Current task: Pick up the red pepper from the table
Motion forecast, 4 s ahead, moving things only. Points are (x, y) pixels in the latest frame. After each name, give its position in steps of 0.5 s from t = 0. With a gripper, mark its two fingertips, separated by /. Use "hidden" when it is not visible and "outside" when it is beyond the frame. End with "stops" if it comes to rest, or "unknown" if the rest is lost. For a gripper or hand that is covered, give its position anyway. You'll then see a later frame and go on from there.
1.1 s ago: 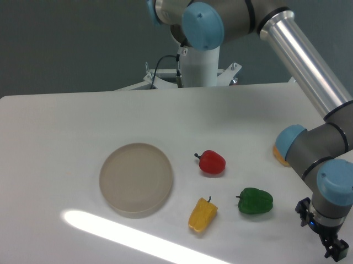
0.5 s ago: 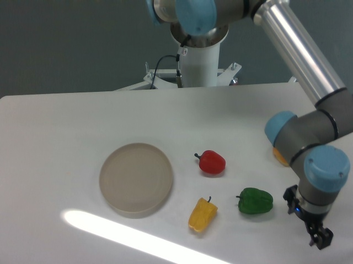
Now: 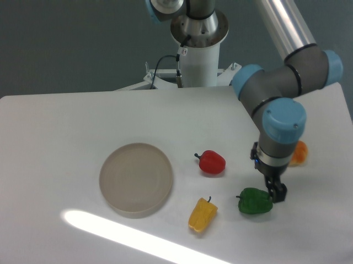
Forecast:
red pepper: (212, 163) (212, 163) (212, 163) (212, 163) (212, 163) (215, 165) (235, 176) (266, 198) (271, 212)
robot gripper: (279, 199)/(271, 185) (240, 174)/(238, 160) (216, 173)/(216, 159) (208, 177)/(212, 163) (211, 180)/(215, 166) (217, 179)/(217, 167) (242, 190)/(239, 177) (281, 211)/(271, 199) (291, 223)/(277, 212)

